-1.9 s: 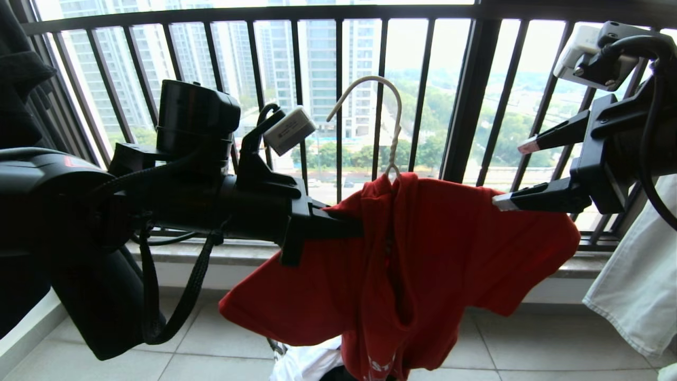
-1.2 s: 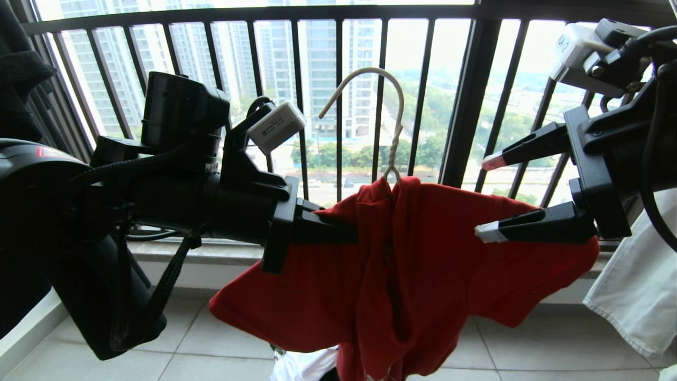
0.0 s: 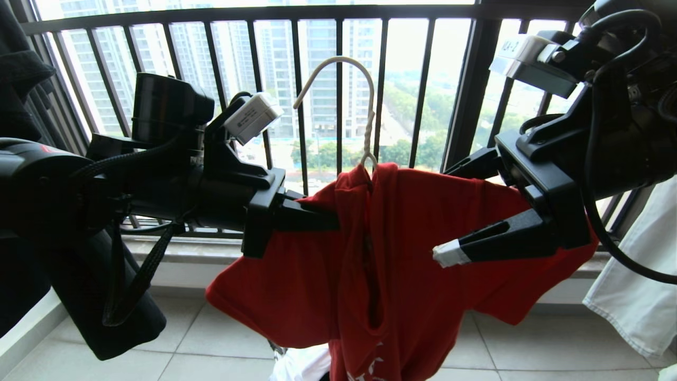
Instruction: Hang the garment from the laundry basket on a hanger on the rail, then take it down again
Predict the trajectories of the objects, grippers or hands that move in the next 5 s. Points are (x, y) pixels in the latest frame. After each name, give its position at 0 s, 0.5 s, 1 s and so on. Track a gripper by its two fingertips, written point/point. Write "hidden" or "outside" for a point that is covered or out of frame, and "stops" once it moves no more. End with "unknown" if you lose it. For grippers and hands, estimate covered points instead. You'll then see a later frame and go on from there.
red printed T-shirt: (394, 269) (391, 266) (383, 266) (376, 267) (394, 280) (400, 283) (410, 285) (440, 280) (455, 285) (455, 283) (461, 267)
white wire hanger: (376, 184) (371, 180) (368, 179) (368, 182) (365, 189) (367, 191) (373, 196) (390, 200) (404, 200) (410, 194) (425, 164)
robot's left gripper: (348, 215)/(349, 219) (346, 213)/(347, 216) (341, 208)/(342, 212) (339, 206)/(340, 210) (339, 205)/(340, 209) (339, 205)/(339, 209) (338, 195)/(341, 223) (293, 154)/(296, 188) (275, 129)/(278, 155) (263, 119)/(263, 120) (267, 92)/(267, 92)
robot's right gripper: (434, 249)/(426, 186) (415, 221)/(413, 173) (404, 229)/(406, 184) (402, 239)/(406, 195) (406, 226)/(407, 215) (407, 221)/(408, 213) (409, 219)/(410, 212) (425, 206)/(426, 203) (443, 206)/(443, 203) (450, 199)/(450, 197) (461, 170)/(462, 168)

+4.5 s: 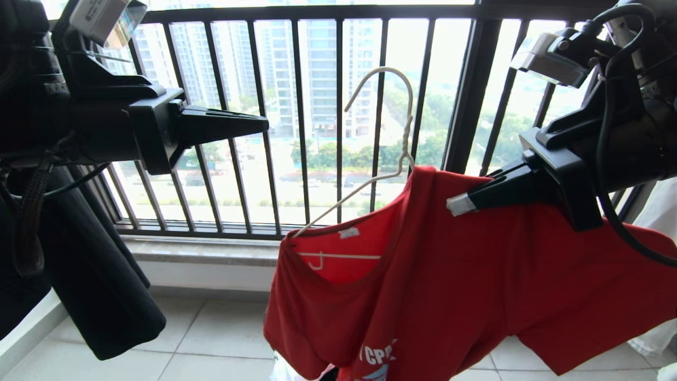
red printed T-shirt: (455, 284) (461, 268) (464, 250) (476, 244) (481, 241) (479, 240) (478, 239) (478, 243) (477, 243) (471, 245) (469, 246)
white wire hanger: (409, 196) (424, 166) (440, 136) (457, 125) (465, 119) (465, 118) (465, 117) (460, 121) (458, 122) (455, 128) (454, 132)
robot's left gripper: (264, 121)/(264, 122) (265, 92)/(266, 92) (294, 102)/(295, 102) (308, 107)/(310, 106) (315, 132)/(339, 125) (313, 146)/(351, 138) (312, 149)/(351, 142) (330, 147)/(331, 146) (330, 146)/(331, 146) (325, 151)/(327, 151) (330, 154)/(331, 154)
robot's right gripper: (449, 200)/(449, 197) (461, 173)/(462, 171) (477, 141)/(478, 140) (489, 135)/(491, 134) (491, 134)/(493, 133) (492, 131)/(494, 131) (493, 128)/(495, 128) (492, 129)/(494, 129) (489, 131)/(491, 131) (490, 138)/(492, 137) (483, 140)/(485, 140)

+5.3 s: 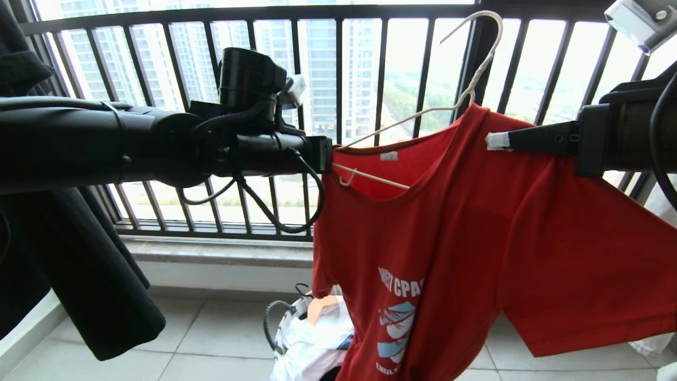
white wire hanger: (458, 130) (467, 125) (463, 126) (461, 123) (458, 120) (456, 117) (456, 117) (452, 115) stops
robot's left gripper: (330, 155)/(333, 155) (316, 154)/(347, 154) (313, 152)/(357, 152) (289, 131)/(338, 129) (283, 140)/(332, 138) (285, 144)/(334, 143) (288, 147)/(336, 145) (288, 148)/(336, 146) (287, 148)/(336, 147) (287, 149)/(336, 147) (295, 146)/(328, 145)
robot's right gripper: (491, 138)/(494, 137) (502, 131)/(504, 130) (494, 132)/(497, 131) (494, 125)/(497, 124) (491, 121)/(493, 121) stops

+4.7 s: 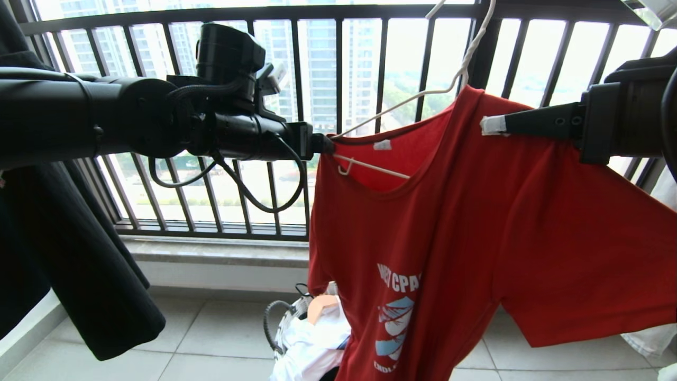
red printed T-shirt: (473, 236) (471, 236) (466, 235) (463, 233) (471, 241) (476, 239) (474, 229) (479, 223) (480, 217) (483, 213) (484, 210)
white wire hanger: (451, 114) (448, 114) (440, 114) (437, 114) (438, 128) (439, 124) (442, 112) (447, 103) (454, 92) (459, 85) (462, 81)
robot's left gripper: (287, 147)/(336, 145) (299, 146)/(324, 145) (309, 145)/(311, 145) (309, 144)/(311, 144) (301, 148)/(321, 147) (295, 146)/(333, 144) (293, 165)/(337, 161) (296, 167)/(341, 161) (298, 167)/(343, 161) (303, 168)/(348, 159) (306, 167)/(350, 156)
robot's right gripper: (487, 121)/(489, 121) (489, 121)/(491, 120) (492, 118)/(493, 117) (489, 117)/(491, 117) (481, 124)/(483, 124) (483, 115)/(485, 115) (487, 101)/(489, 101) (492, 92)/(494, 92) (504, 81)/(505, 81) (512, 72)/(513, 72) (513, 69)/(514, 69)

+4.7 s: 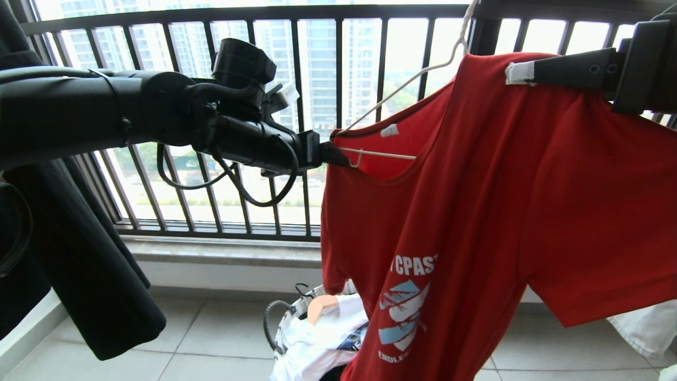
red printed T-shirt: (484, 212) (484, 210) (484, 208) (485, 206) (483, 207) (474, 216) (466, 225) (459, 229) (454, 230) (453, 228) (442, 227)
white wire hanger: (461, 83) (463, 80) (464, 76) (465, 74) (464, 75) (457, 87) (445, 101) (432, 108) (425, 113) (426, 111) (415, 111)
robot's left gripper: (304, 170)/(349, 160) (308, 163)/(351, 151) (305, 161)/(348, 150) (304, 163)/(347, 152) (308, 160)/(336, 154) (320, 156)/(322, 155) (319, 148)/(320, 148) (310, 151)/(312, 151) (309, 159)/(310, 159) (315, 161)/(316, 161) (312, 142)/(313, 142)
robot's right gripper: (512, 71)/(513, 71) (514, 68)/(515, 68) (517, 65)/(518, 65) (520, 62)/(521, 62) (518, 63)/(519, 64) (513, 71)/(514, 71) (485, 111)/(486, 110) (461, 106)/(463, 105) (472, 100)/(473, 100) (475, 91)/(477, 90) (468, 105)/(470, 104)

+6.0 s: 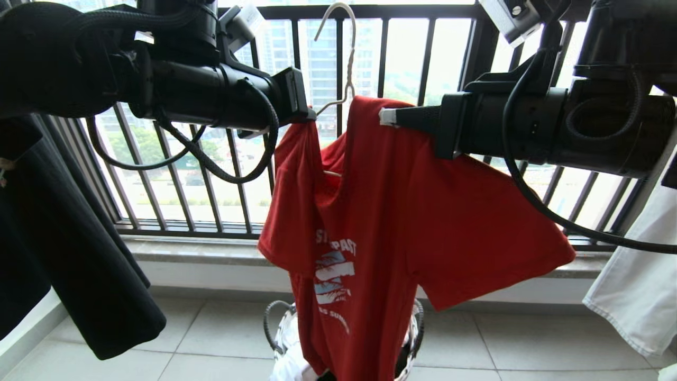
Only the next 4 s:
red printed T-shirt: (391, 229) (374, 216) (373, 215) (377, 212) (379, 217) (378, 227) (394, 232) (419, 232) (433, 224)
white wire hanger: (358, 117) (351, 115) (351, 115) (356, 109) (367, 115) (377, 125) (382, 126) (388, 119) (392, 107)
robot's left gripper: (316, 115)/(318, 114) (335, 83)/(337, 82) (347, 82)/(350, 81) (342, 105)/(344, 104) (292, 83)/(294, 83) (240, 80)/(242, 81) (243, 83)/(245, 84) (276, 88)/(278, 89) (297, 77)/(299, 78)
robot's right gripper: (384, 114)/(386, 114) (377, 108)/(378, 108) (379, 109)/(381, 109) (386, 99)/(387, 100) (396, 100)/(397, 101) (410, 125)/(411, 125) (424, 125)/(425, 125) (430, 113)/(431, 114) (440, 85)/(440, 86)

